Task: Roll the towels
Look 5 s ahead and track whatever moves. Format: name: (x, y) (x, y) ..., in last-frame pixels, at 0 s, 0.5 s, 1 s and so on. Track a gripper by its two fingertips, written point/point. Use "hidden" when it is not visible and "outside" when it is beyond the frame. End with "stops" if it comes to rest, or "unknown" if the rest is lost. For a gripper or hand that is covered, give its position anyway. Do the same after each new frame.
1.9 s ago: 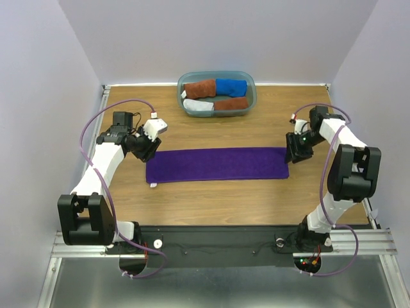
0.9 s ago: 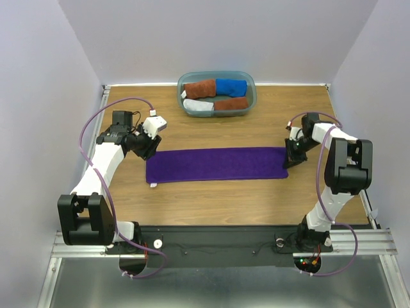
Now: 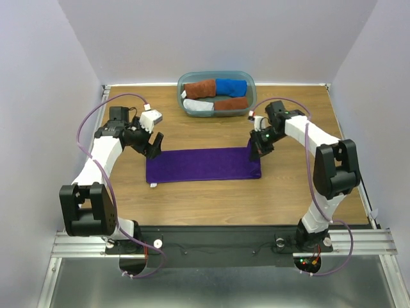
purple towel: (204, 164) (199, 165) (198, 165) (197, 166) stops
robot's right gripper: (250, 160)/(250, 160) (229, 163)/(229, 163) (223, 167)/(223, 167) (219, 168)/(219, 168) (215, 168)/(219, 168) (216, 160)/(217, 160) (225, 179)/(226, 179) (222, 177)/(223, 176) (215, 180)/(217, 180) (216, 177)/(219, 177) (229, 186)/(231, 187)

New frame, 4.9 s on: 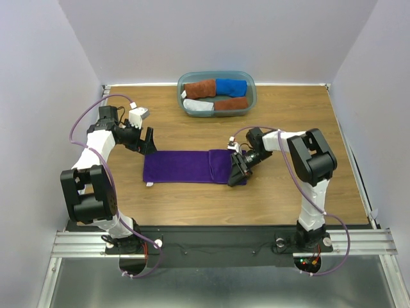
purple towel: (195, 167) (197, 170) (198, 173) (201, 177) (221, 173) (232, 169) (229, 166) (222, 171) (219, 174) (218, 173) (219, 166)
robot's left gripper: (142, 144)/(156, 150) (142, 145)/(156, 151) (144, 150)/(158, 159) (168, 162)/(174, 168) (196, 141)/(202, 151) (216, 125)/(222, 140) (196, 115)/(207, 128) (197, 128)/(206, 138) (201, 135)/(211, 147) (177, 129)/(187, 149) (179, 150)/(185, 172)
robot's right gripper: (228, 185)/(230, 186) (228, 175)/(229, 176) (230, 166)/(231, 166) (235, 185)/(237, 186) (252, 166)/(253, 167) (266, 172)/(270, 172) (250, 184)/(252, 184) (234, 203)/(236, 204) (237, 175)/(240, 175) (224, 188)/(226, 187) (221, 172)/(223, 172)

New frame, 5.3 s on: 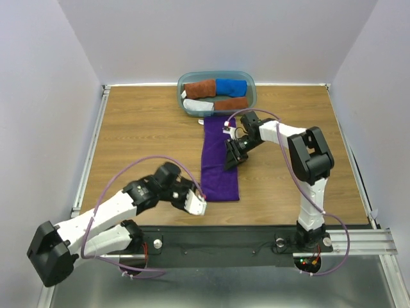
robot's left gripper: (197, 187)/(194, 201) (212, 199)/(208, 210) (214, 195)/(212, 202) (217, 205)/(217, 205) (219, 202)/(218, 202) (219, 182)/(219, 183) (215, 179)/(215, 180) (215, 178)/(215, 179) (207, 171)/(208, 177) (204, 163)/(203, 177) (216, 183)/(212, 198)
robot's right gripper: (224, 169)/(227, 169) (222, 180)/(224, 180) (221, 190)/(222, 190) (223, 197)/(225, 197) (231, 164)/(236, 162) (238, 161)/(244, 159) (237, 169)/(239, 169) (227, 180)/(228, 181) (227, 184)/(228, 185) stops

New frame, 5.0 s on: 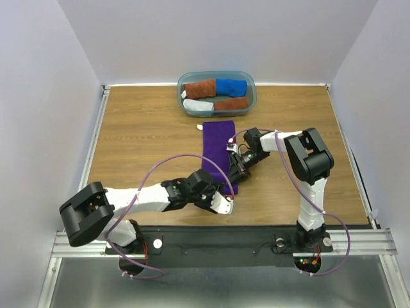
purple towel: (219, 158) (219, 158) (219, 164) (219, 163) (218, 162) (218, 162) (217, 163) (217, 168) stops
robot's left gripper: (215, 183)/(212, 198) (216, 188)/(216, 191) (220, 196)/(219, 198) (220, 194)/(220, 196) (219, 193)/(219, 194) (219, 193)/(219, 193) (212, 187)/(212, 190) (182, 158)/(185, 167) (199, 180)/(197, 202) (214, 186)/(209, 204) (214, 191)/(213, 198)
robot's right gripper: (226, 186)/(228, 186) (226, 186)/(228, 187) (243, 156)/(251, 156) (251, 170)/(259, 156) (231, 193)/(234, 175) (224, 197)/(226, 183) (223, 195)/(223, 192) (221, 199)/(222, 196) (218, 197)/(219, 197) (219, 197)/(219, 197) (220, 188)/(223, 188)

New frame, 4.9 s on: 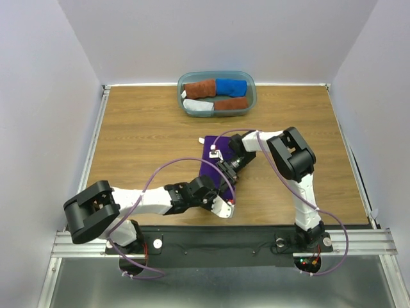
purple towel: (217, 169) (219, 168) (219, 168) (217, 167) (215, 168) (213, 169) (212, 172) (208, 175) stops
robot's left gripper: (214, 190)/(212, 197) (219, 193)/(217, 199) (219, 190)/(218, 194) (217, 189)/(217, 191) (215, 189)/(215, 190) (212, 188)/(212, 191) (185, 165)/(188, 174) (177, 157)/(183, 178) (201, 185)/(198, 207) (203, 190)/(203, 196) (203, 191)/(203, 196)
robot's right gripper: (220, 194)/(221, 195) (237, 150)/(243, 146) (253, 161)/(259, 150) (231, 193)/(235, 173) (222, 197)/(224, 177) (221, 191)/(221, 191) (220, 195)/(220, 193) (213, 197)/(213, 195) (212, 195)/(213, 195) (213, 195)/(214, 195) (224, 164)/(228, 166)

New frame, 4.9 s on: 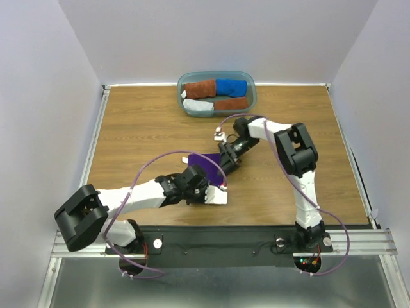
purple towel: (206, 176) (206, 176) (206, 175) (203, 175) (201, 177) (198, 178) (198, 180) (197, 182) (198, 182) (199, 181) (200, 180)
robot's left gripper: (203, 193)/(203, 198) (204, 190)/(204, 195) (204, 187)/(204, 189) (202, 187)/(203, 188) (199, 185)/(200, 187) (167, 151)/(171, 162) (182, 177)/(181, 199) (198, 186)/(195, 204) (201, 191)/(200, 196) (201, 186)/(201, 190) (201, 183)/(201, 184)
robot's right gripper: (218, 175)/(222, 177) (236, 151)/(242, 148) (230, 173)/(236, 160) (212, 192)/(214, 173) (209, 190)/(210, 185) (206, 193)/(206, 188) (204, 198)/(205, 196) (206, 196)/(207, 197) (210, 192)/(212, 193) (231, 159)/(237, 155) (226, 168)/(233, 156)

